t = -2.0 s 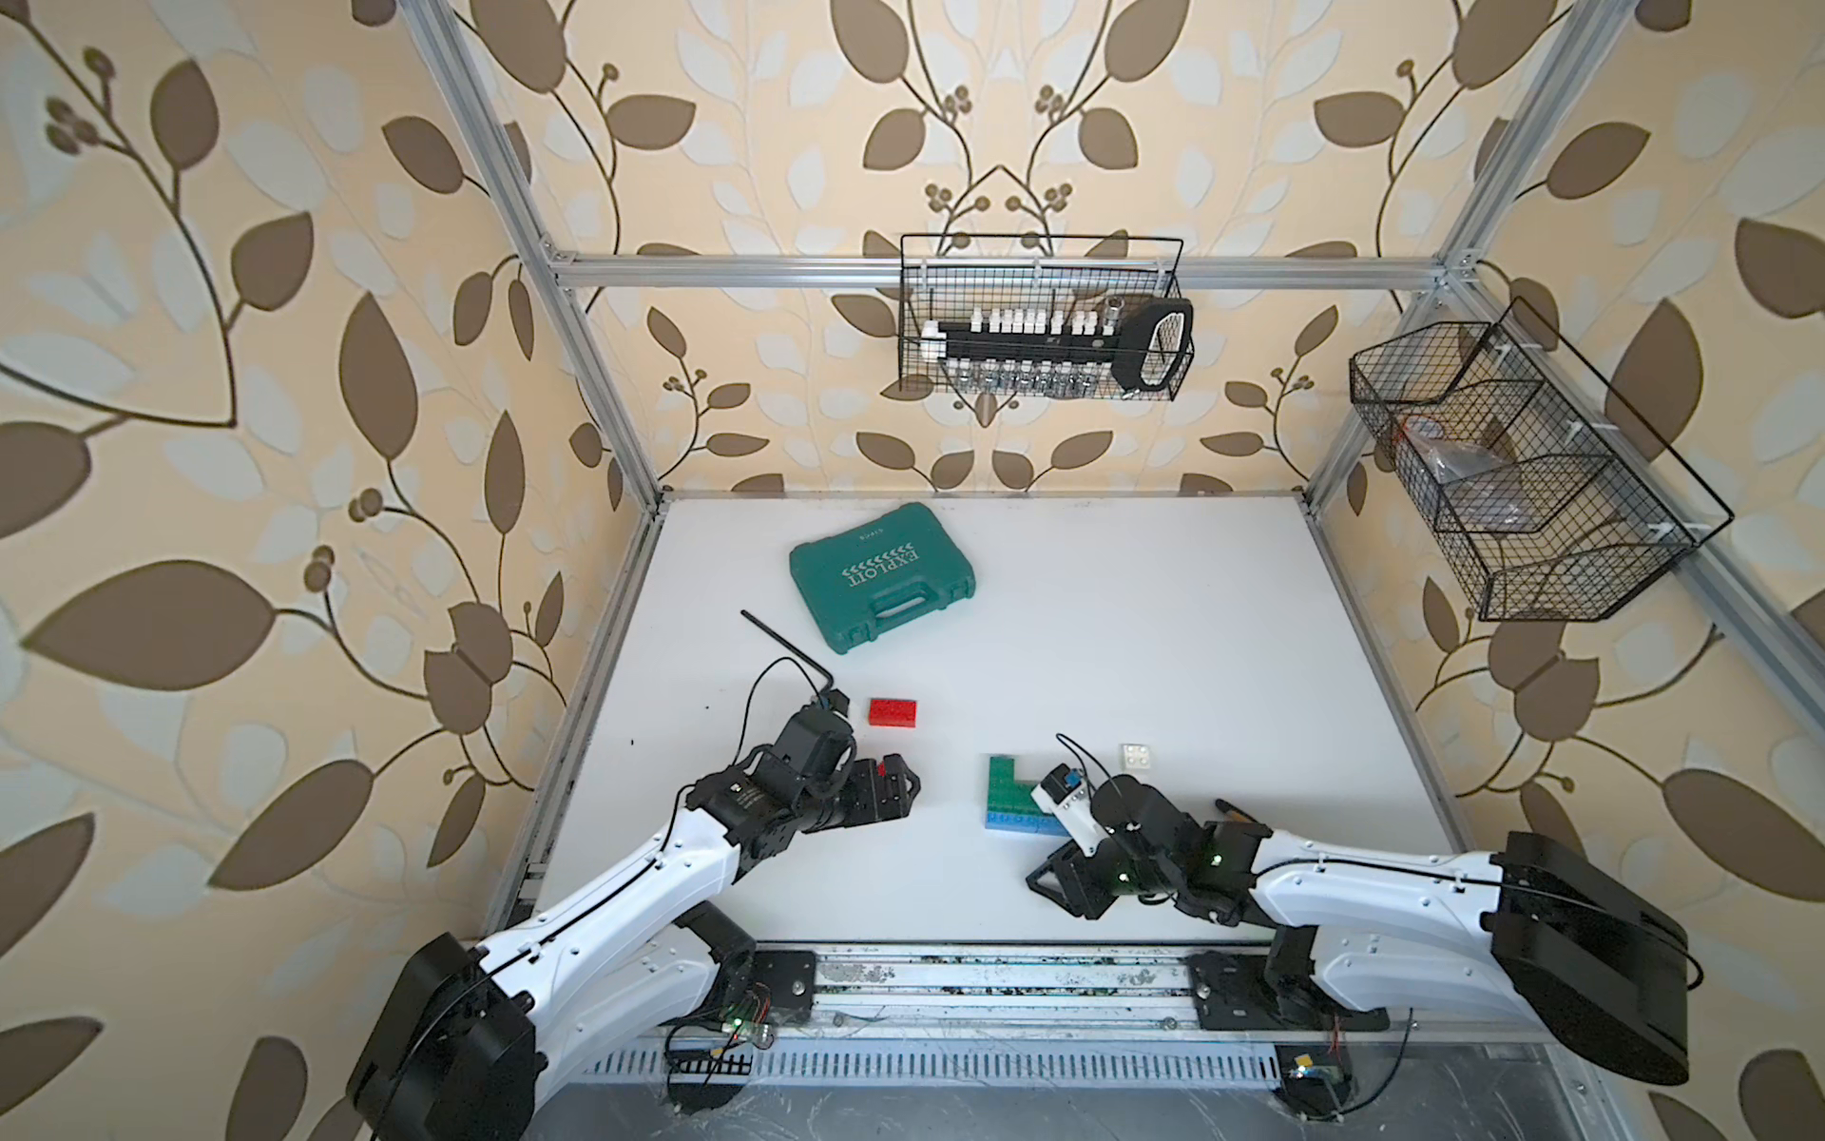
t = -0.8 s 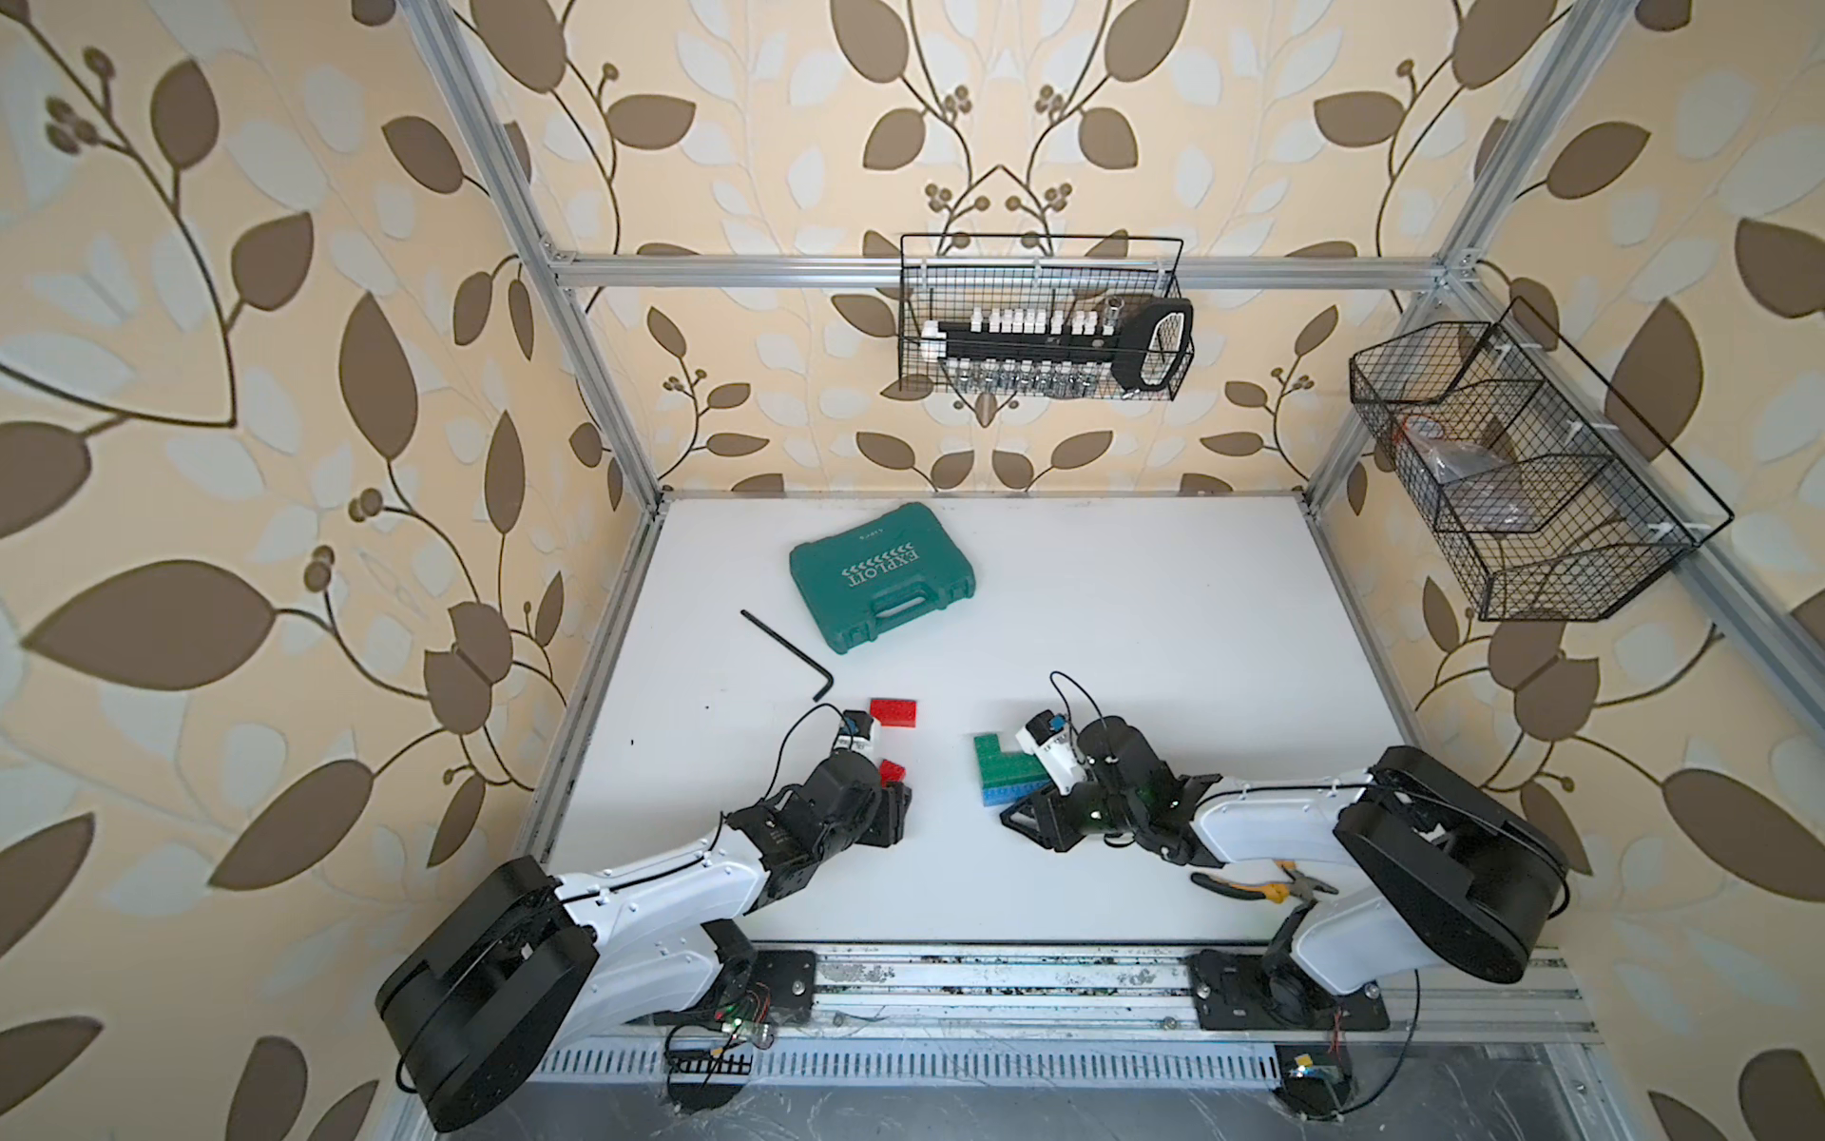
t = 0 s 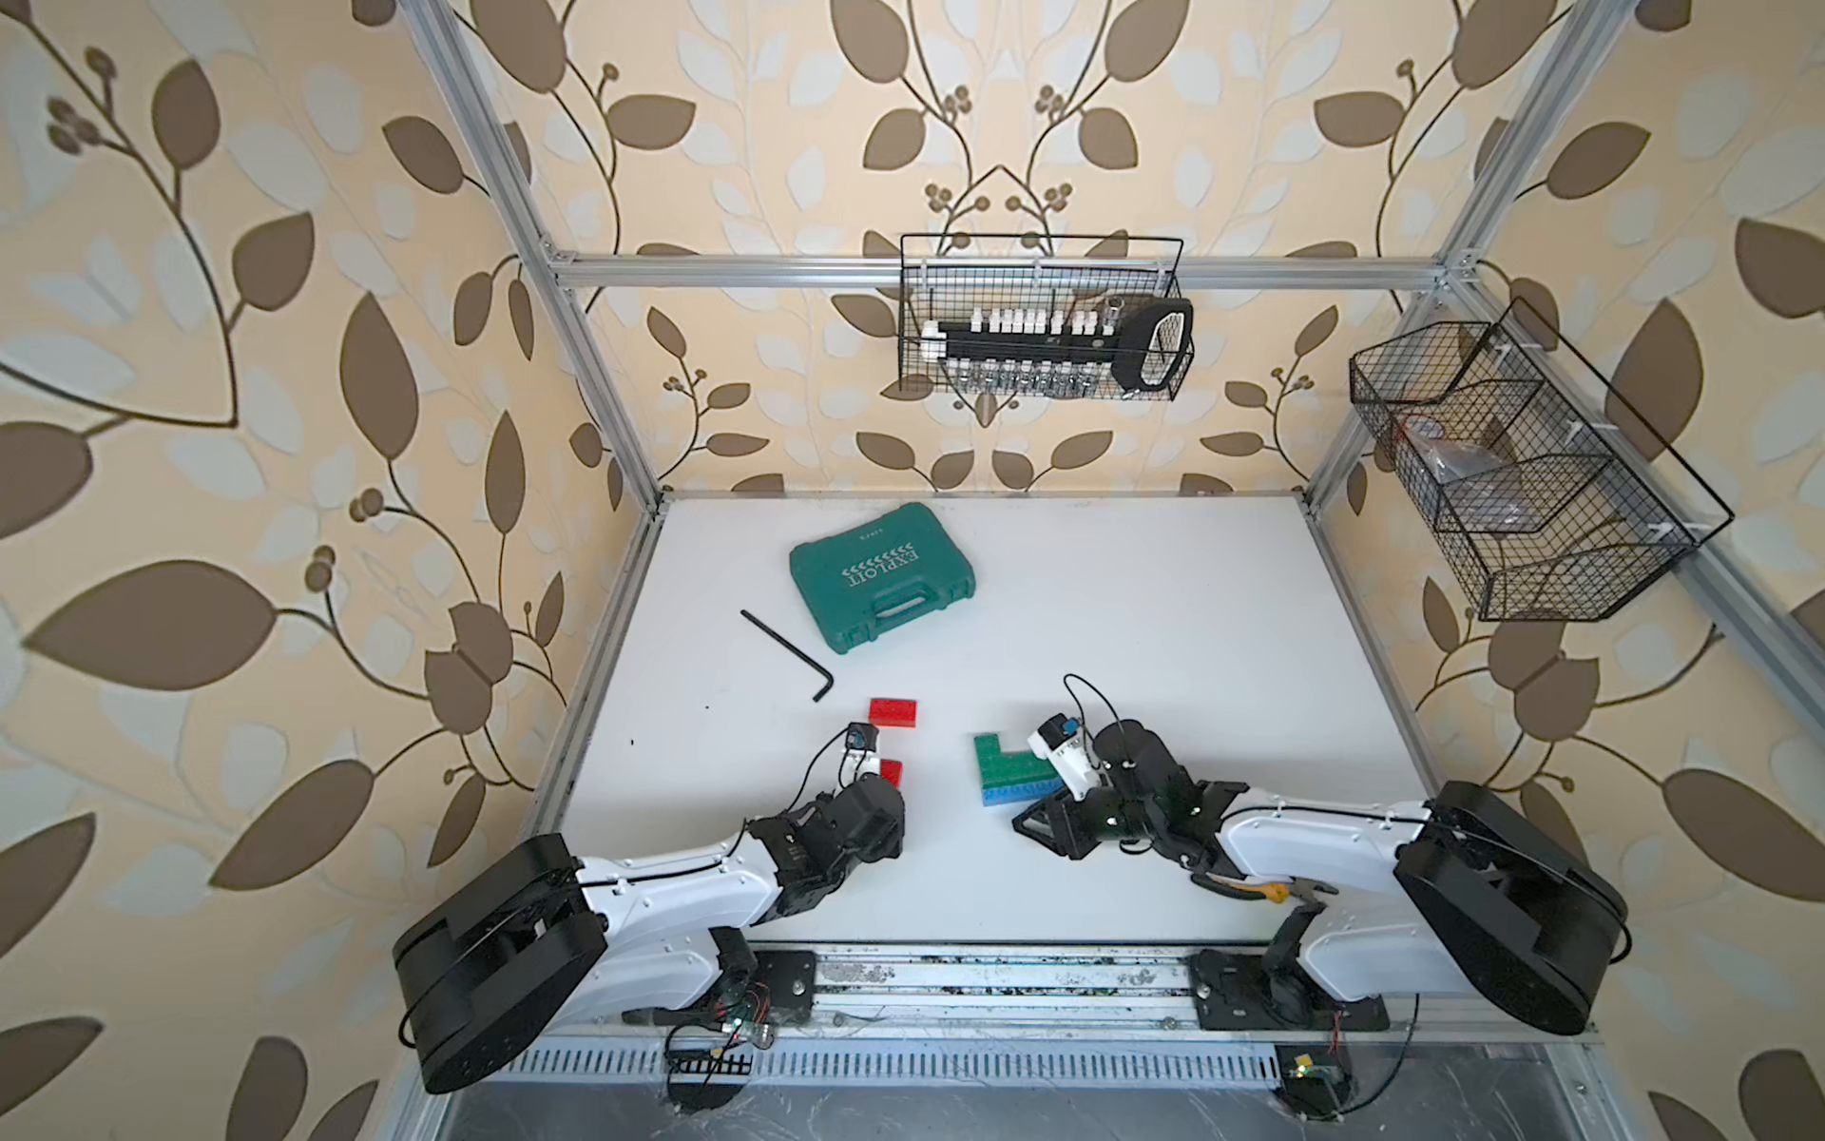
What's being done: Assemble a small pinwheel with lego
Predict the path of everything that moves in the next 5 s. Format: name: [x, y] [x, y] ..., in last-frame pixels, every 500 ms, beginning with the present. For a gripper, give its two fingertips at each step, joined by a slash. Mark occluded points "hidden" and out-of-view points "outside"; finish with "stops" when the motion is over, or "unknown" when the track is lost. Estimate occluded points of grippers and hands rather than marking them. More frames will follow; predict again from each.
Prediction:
long red lego brick: [890, 782] [950, 793] [987, 816] [992, 816] [991, 816] [990, 804] [992, 799] [991, 795] stops
robot's left gripper: [873, 797]/[896, 799] [932, 803]/[953, 813] [971, 815]/[983, 837] [980, 804]/[989, 828] [981, 804]/[989, 827] [977, 793]/[985, 816] [980, 798]/[988, 821] [980, 793]/[988, 816] [982, 787]/[991, 809] stops
robot's right gripper: [1016, 825]/[1030, 815] [1033, 797]/[1049, 790] [1033, 803]/[1045, 798] [1020, 803]/[1029, 799] [1002, 802]/[1011, 798] [997, 804]/[1006, 801] [1000, 806]/[1009, 803] [998, 799]/[1008, 796] [999, 789]/[1009, 787] [1002, 775]/[1013, 774] [999, 772]/[1009, 771]

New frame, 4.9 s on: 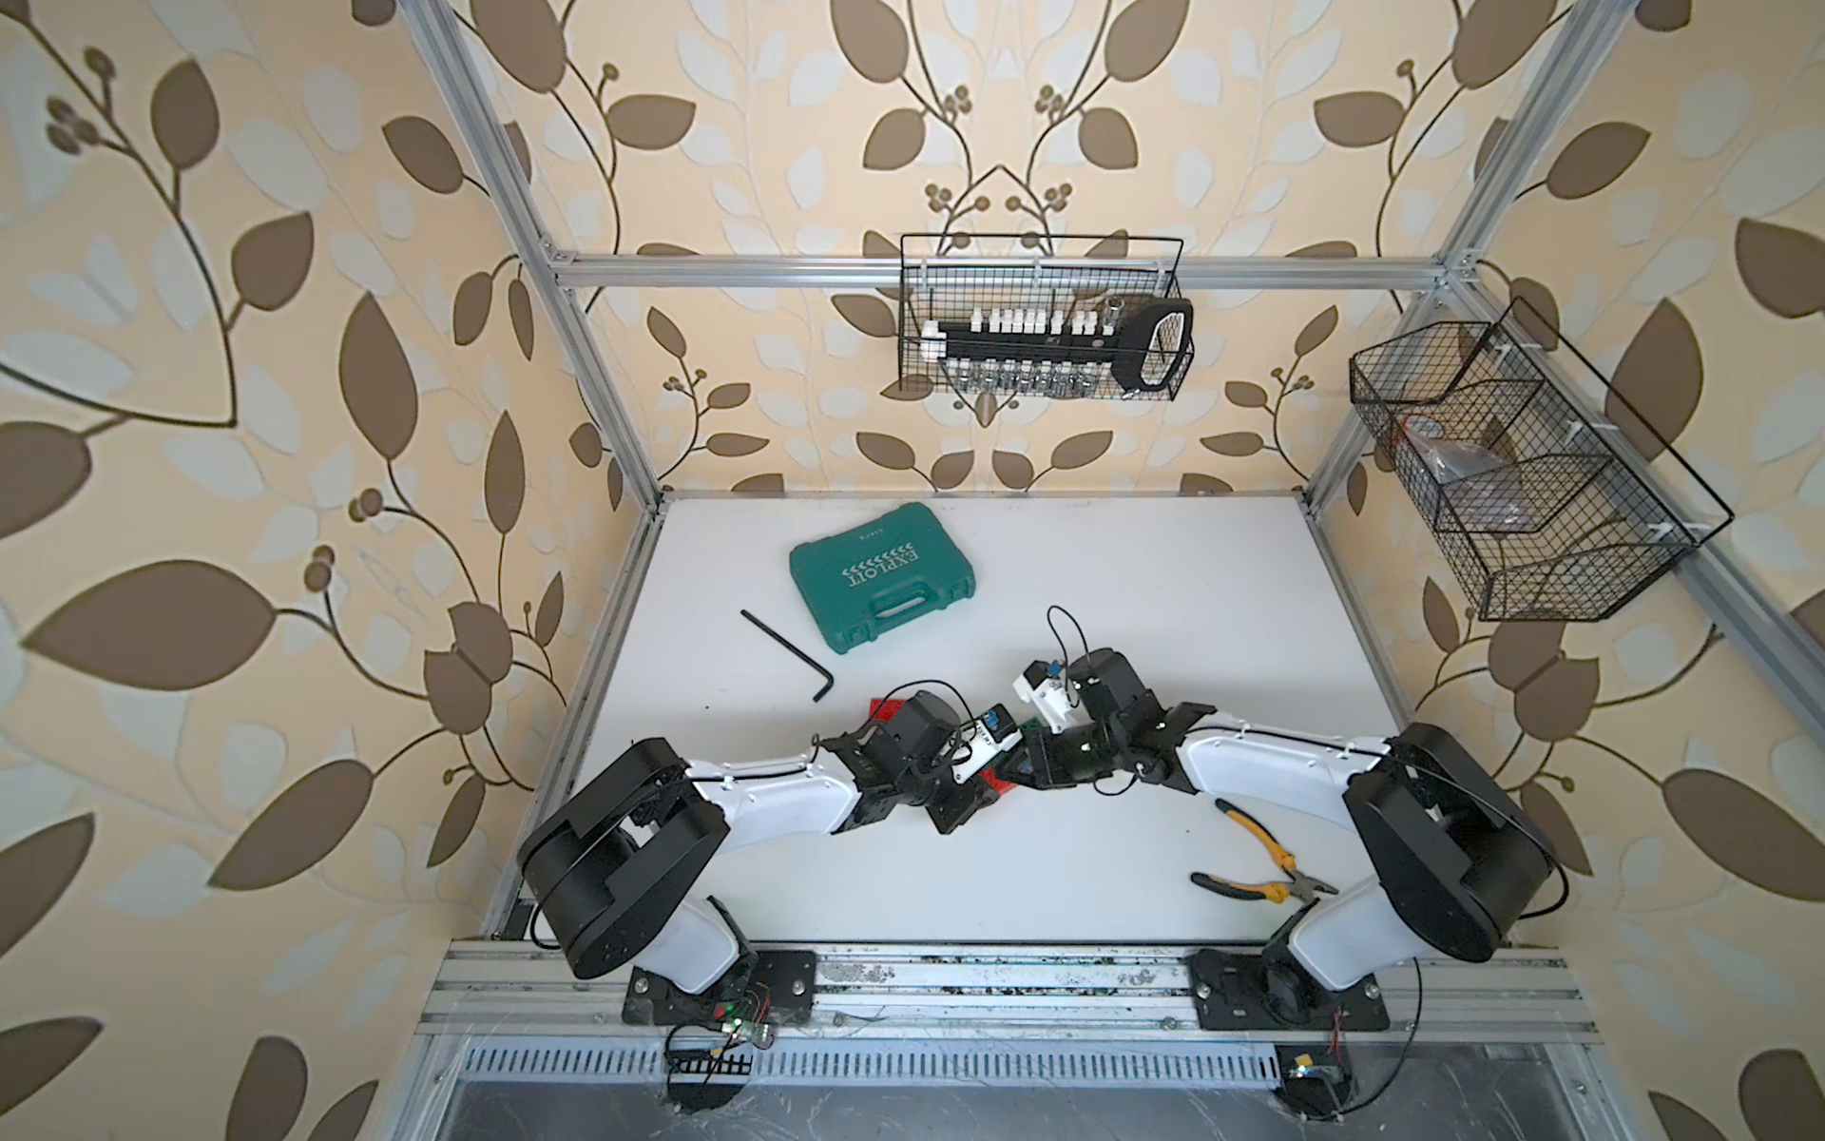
long red lego brick: [990, 784] [990, 780] [987, 780] [984, 781] [984, 779] [984, 779] [984, 779] [984, 779] [984, 779] hidden [1046, 841]
green and blue lego assembly: [1012, 742] [1006, 730] [989, 717] [969, 705] [961, 694] stops
robot's left gripper: [984, 782]/[996, 801] [983, 780]/[996, 798] [983, 776]/[999, 793] [972, 791]/[996, 819] [958, 775]/[999, 803] [892, 719]/[933, 711] [891, 745]/[937, 734] [901, 751]/[948, 743] [957, 787]/[1009, 795] [980, 789]/[995, 792] [1039, 851]/[1051, 851]
robot's right gripper: [999, 772]/[1010, 772] [997, 769]/[1007, 768] [997, 768]/[1006, 765] [1002, 796]/[1012, 792] [1018, 747]/[1034, 745] [980, 678]/[995, 676] [976, 696]/[987, 695] [981, 705]/[993, 704] [980, 698]/[992, 698] [1014, 698]/[1026, 698] [1071, 718]/[1084, 718]

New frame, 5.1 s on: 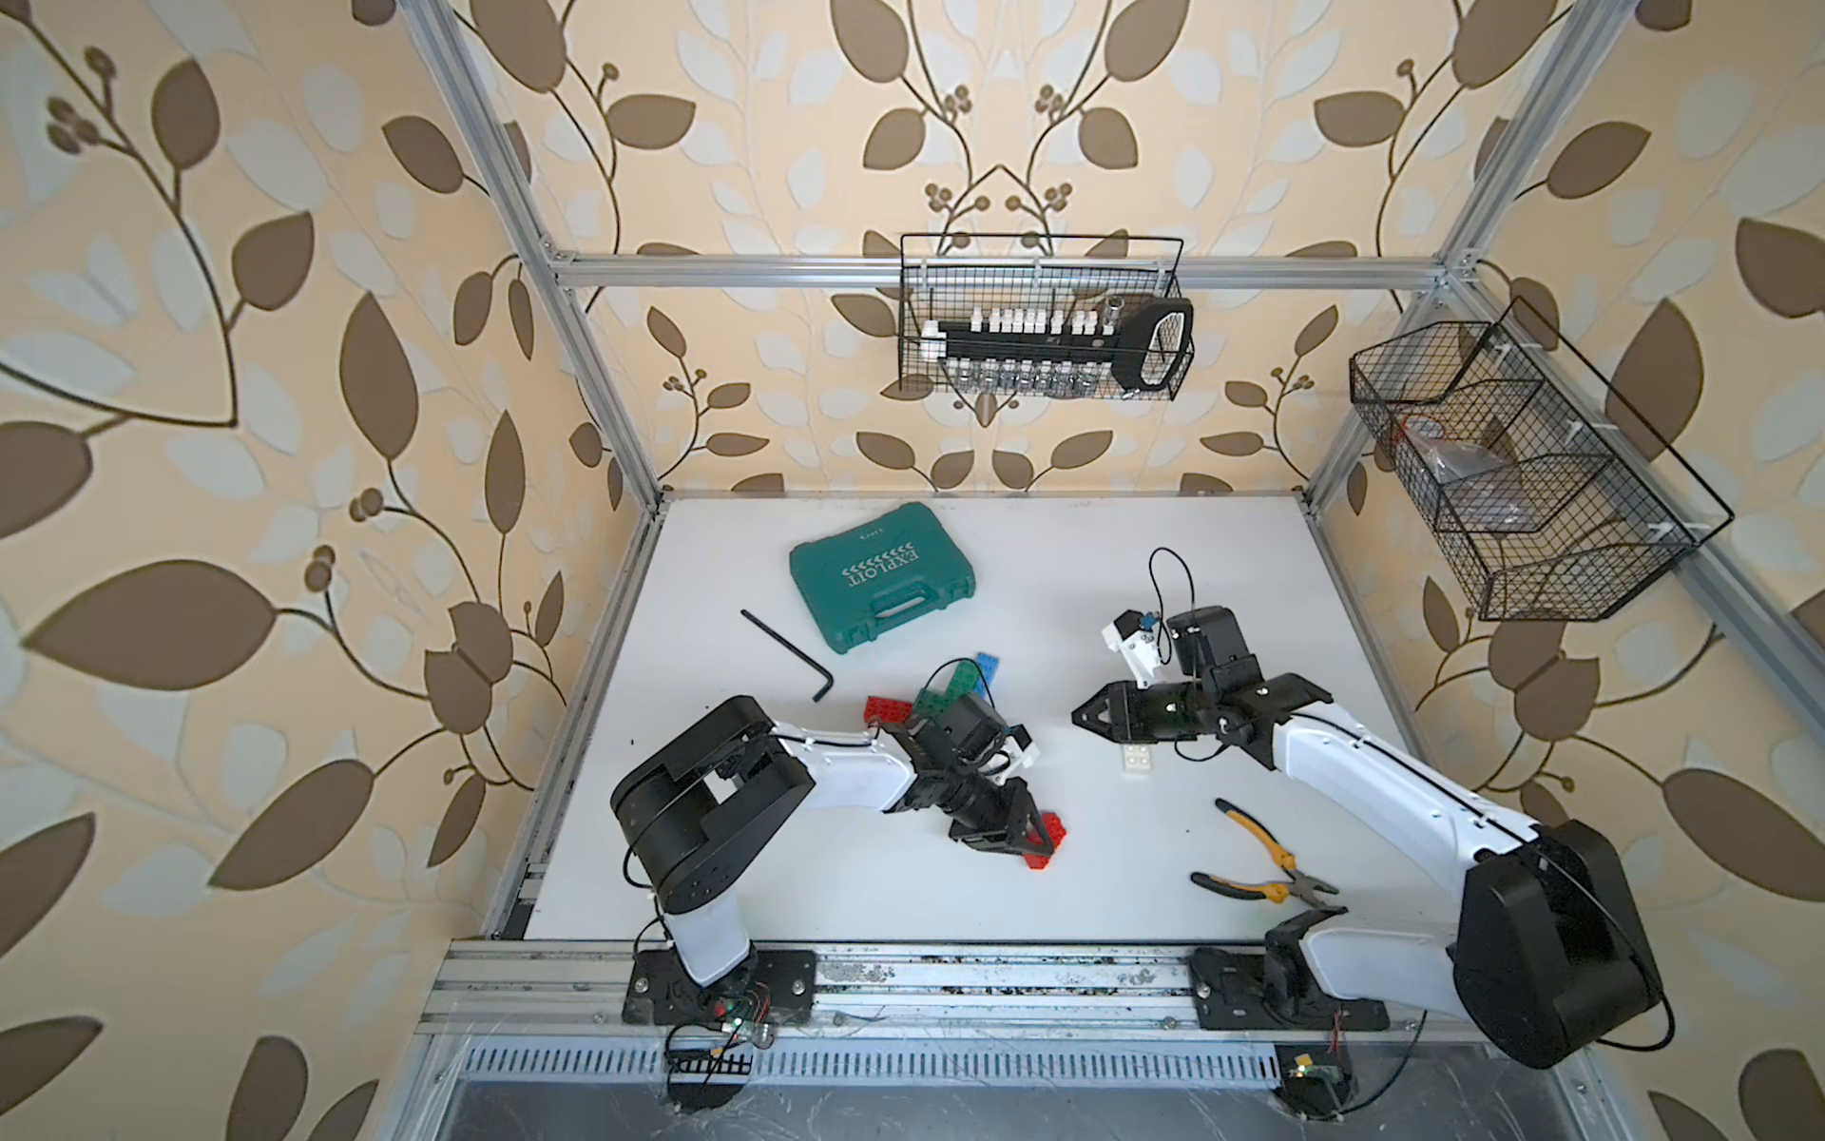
long red lego brick: [1044, 839] [1028, 840] [1018, 841] [1018, 843] [1018, 819] [1013, 762] [999, 719] [987, 701] [979, 703] [974, 720] hidden
robot's left gripper: [1036, 851]/[1051, 849] [990, 845]/[1021, 842] [961, 800]/[995, 796] [905, 830]/[944, 813] [900, 838]/[943, 820] [968, 773]/[1005, 774] [980, 714]/[1009, 720] [986, 695]/[1003, 695] [986, 689]/[992, 686] [966, 713]/[981, 714] [928, 845]/[951, 857]
robot's right gripper: [1074, 718]/[1086, 719] [1076, 725]/[1088, 726] [1023, 821]/[1055, 811] [988, 831]/[1026, 812] [999, 835]/[1018, 824] [988, 719]/[997, 724] [988, 683]/[990, 692] [982, 677]/[983, 687] [972, 665]/[973, 673] [1013, 642]/[1022, 659] [1049, 697]/[1078, 703]

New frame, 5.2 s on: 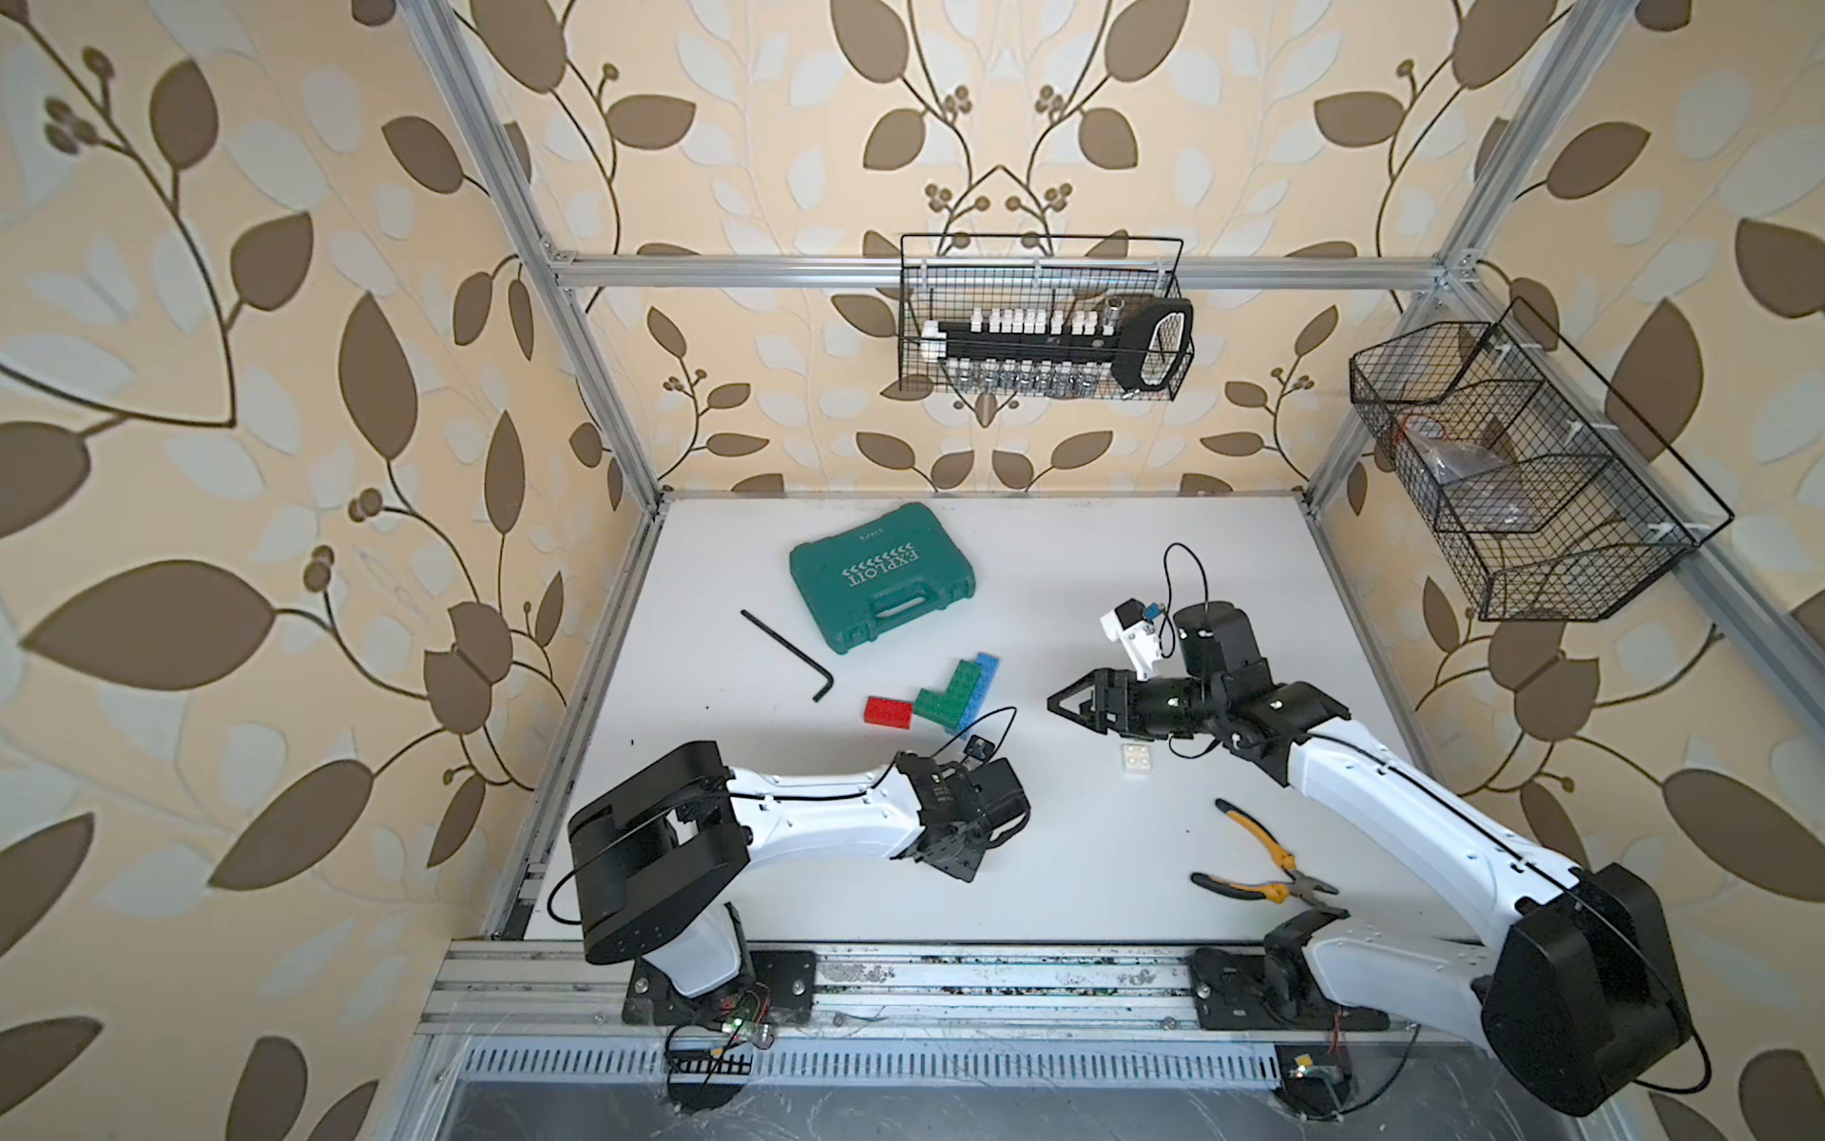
long red lego brick: hidden hidden hidden [964, 793] [966, 780] [969, 763] [956, 759] [945, 761] [958, 750] [963, 738] [969, 733]
robot's left gripper: [936, 837]/[959, 849] [927, 845]/[967, 864] [928, 848]/[960, 864] [937, 830]/[956, 839] [937, 775]/[956, 785] [948, 782]/[966, 792] [933, 779]/[952, 789] [919, 777]/[937, 787] [941, 765]/[958, 775] stops
robot's right gripper: [1050, 704]/[1079, 711] [1050, 708]/[1079, 714] [1050, 708]/[1078, 713] [1037, 715]/[1061, 721] [1002, 634]/[1020, 639] [981, 623]/[997, 628] [972, 641]/[987, 646] [978, 648]/[994, 653] [1003, 655]/[1018, 659] [983, 683]/[993, 685] [972, 710]/[978, 713]

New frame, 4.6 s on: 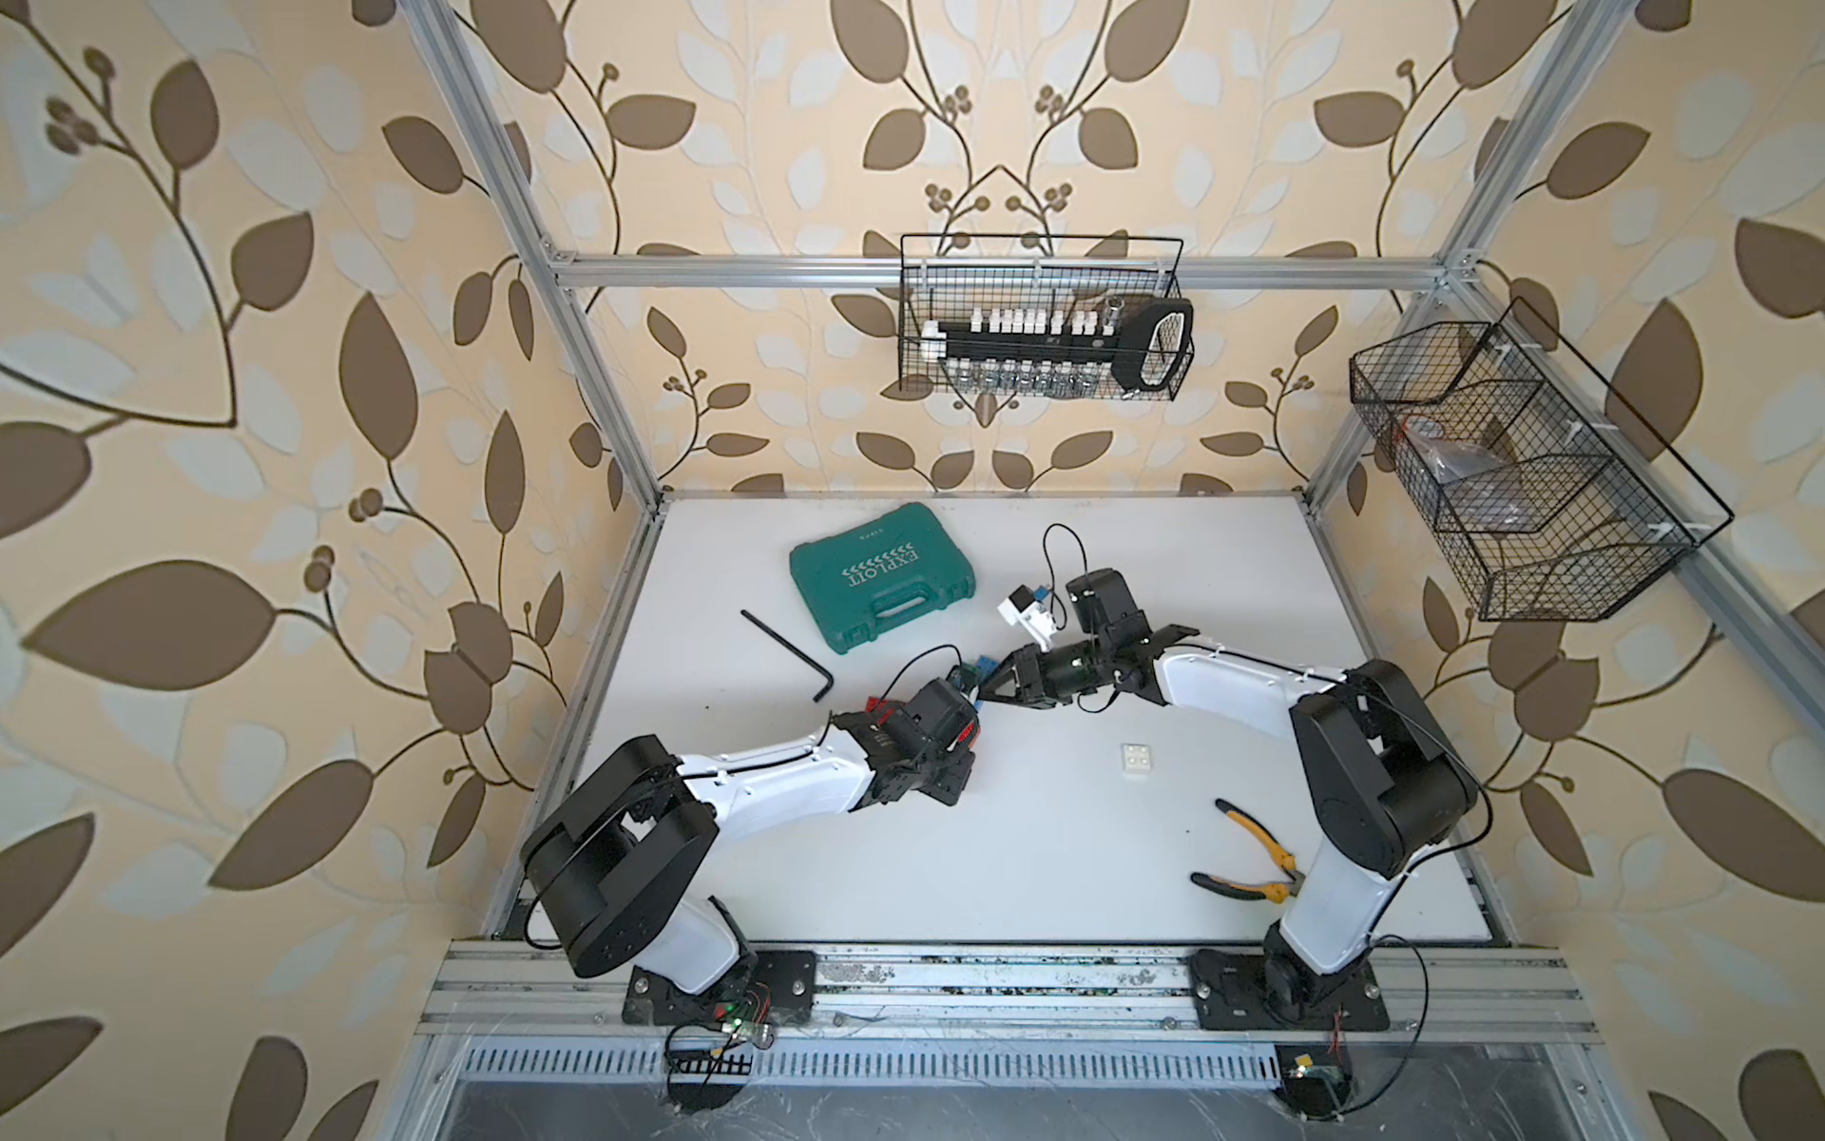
robot's right gripper: [977, 692]/[985, 694] [971, 718]/[976, 720] [959, 729]/[966, 731] [958, 717]/[965, 719] [959, 714]/[966, 715] [961, 707]/[967, 708] [963, 703]/[970, 703] [962, 689]/[969, 693] [978, 692]/[984, 695] [977, 707]/[984, 707] [978, 711]/[986, 710]

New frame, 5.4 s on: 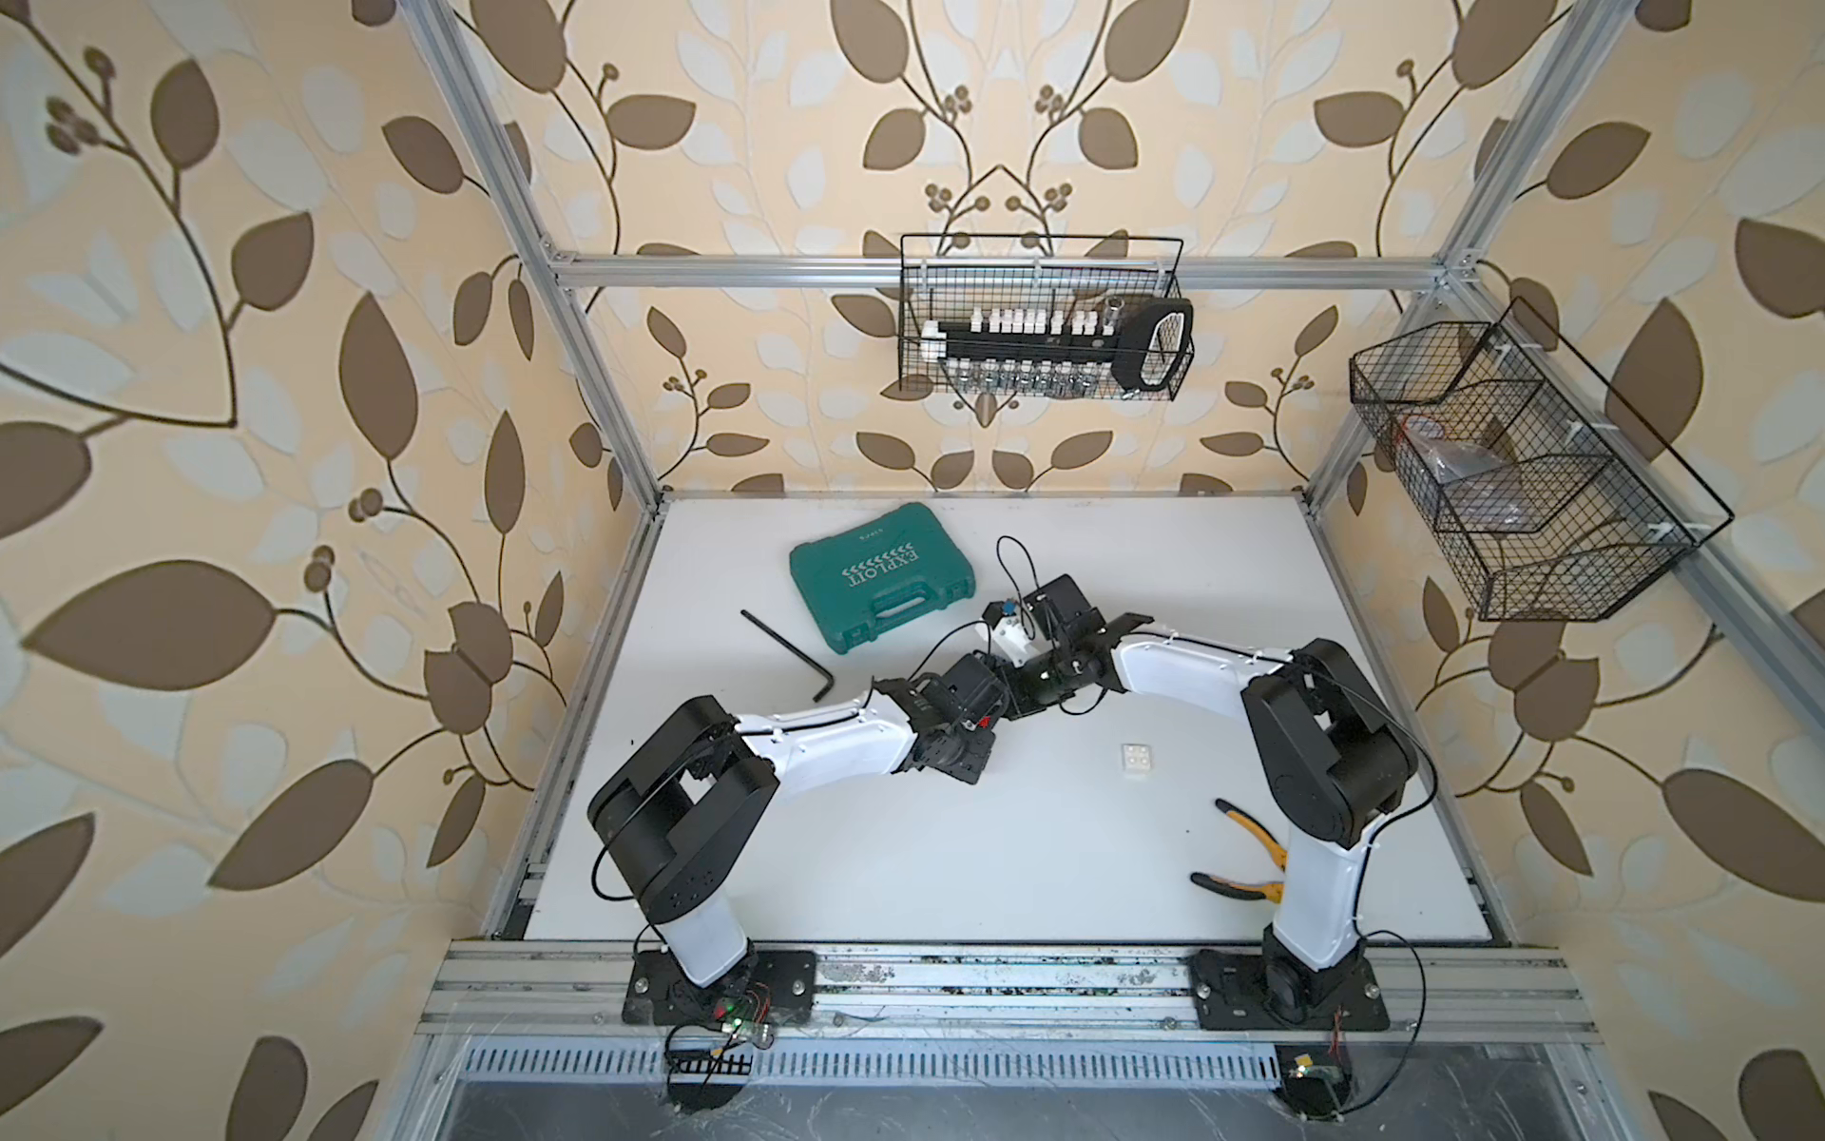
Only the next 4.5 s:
short red lego brick: hidden hidden hidden [887, 710] hidden hidden hidden hidden [884, 756] [878, 756]
robot's left gripper: [955, 746]/[973, 755] [933, 739]/[979, 758] [888, 690]/[954, 693] [800, 728]/[845, 686] [775, 758]/[803, 705] [782, 753]/[810, 702] [789, 771]/[816, 719] [801, 777]/[824, 727] stops
robot's right gripper: [980, 710]/[985, 709] [974, 709]/[980, 707] [974, 714]/[985, 712] [910, 703]/[926, 681] [869, 737]/[885, 701] [871, 736]/[884, 705] [865, 773]/[885, 744] [896, 786]/[927, 754] [872, 787]/[904, 754] [882, 777]/[895, 764]

